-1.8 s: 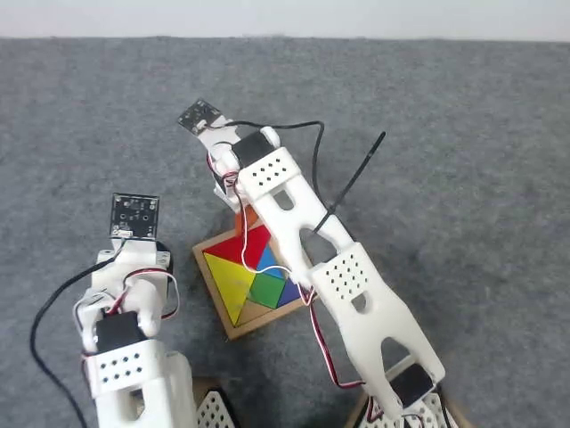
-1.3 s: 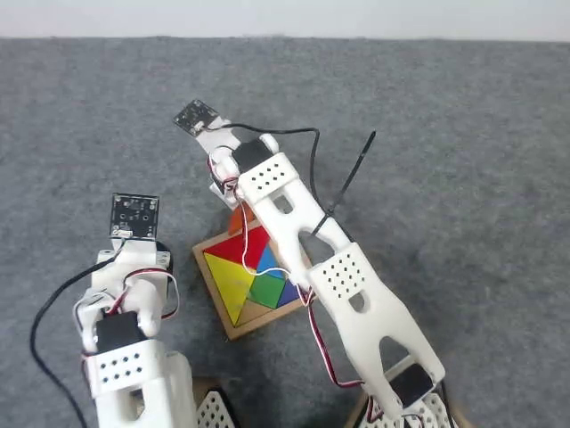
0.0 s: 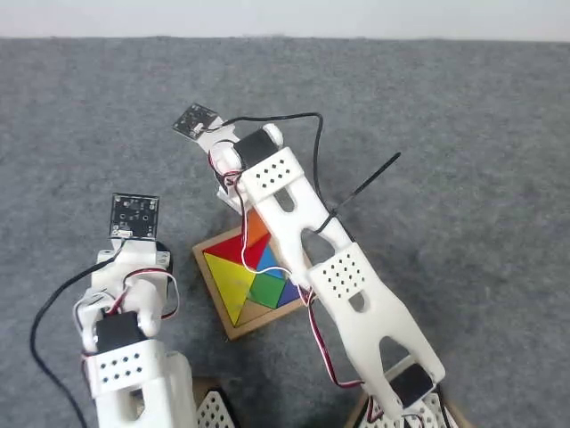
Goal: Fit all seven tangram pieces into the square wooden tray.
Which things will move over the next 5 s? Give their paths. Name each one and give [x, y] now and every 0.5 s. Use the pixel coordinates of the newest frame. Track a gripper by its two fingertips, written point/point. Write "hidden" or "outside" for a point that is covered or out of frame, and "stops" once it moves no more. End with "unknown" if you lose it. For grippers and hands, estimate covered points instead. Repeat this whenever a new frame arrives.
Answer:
orange parallelogram tangram piece: [257, 224] [258, 215] [258, 215] [264, 223] [269, 231] [269, 231] [269, 231] [269, 231] [273, 237] [279, 247] [283, 253]
right gripper: [248, 211]/[256, 202] [255, 216]/[262, 207] [255, 216]/[262, 207] [260, 224]/[268, 215] [266, 233]/[275, 226] [269, 233]/[277, 226] [268, 224]/[276, 216] [270, 224]/[278, 216] [274, 230]/[282, 222] [275, 235]/[283, 227] [281, 266]/[288, 258]

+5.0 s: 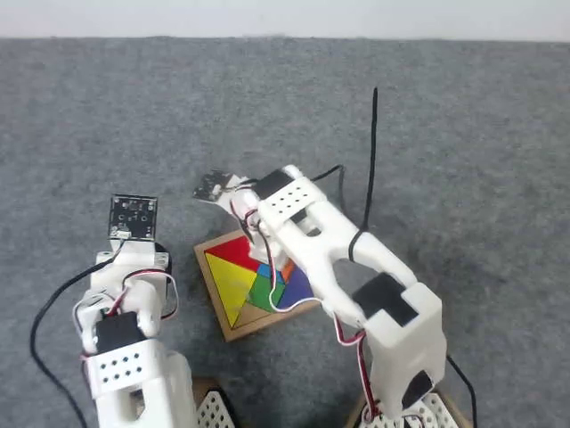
left gripper: [151, 255]/[159, 253] [151, 255]/[159, 253] [151, 255]/[159, 253] [151, 256]/[160, 254] [176, 262]/[185, 263] [176, 263]/[185, 264] [174, 271]/[183, 272] [174, 275]/[183, 276] [182, 279]/[190, 281] [186, 282]/[195, 284] [187, 282]/[196, 284]
right gripper: [281, 266]/[288, 258] [289, 255]/[297, 247] [288, 262]/[295, 254] [347, 260]/[357, 255] [368, 296]/[377, 291] [368, 309]/[377, 303] stops

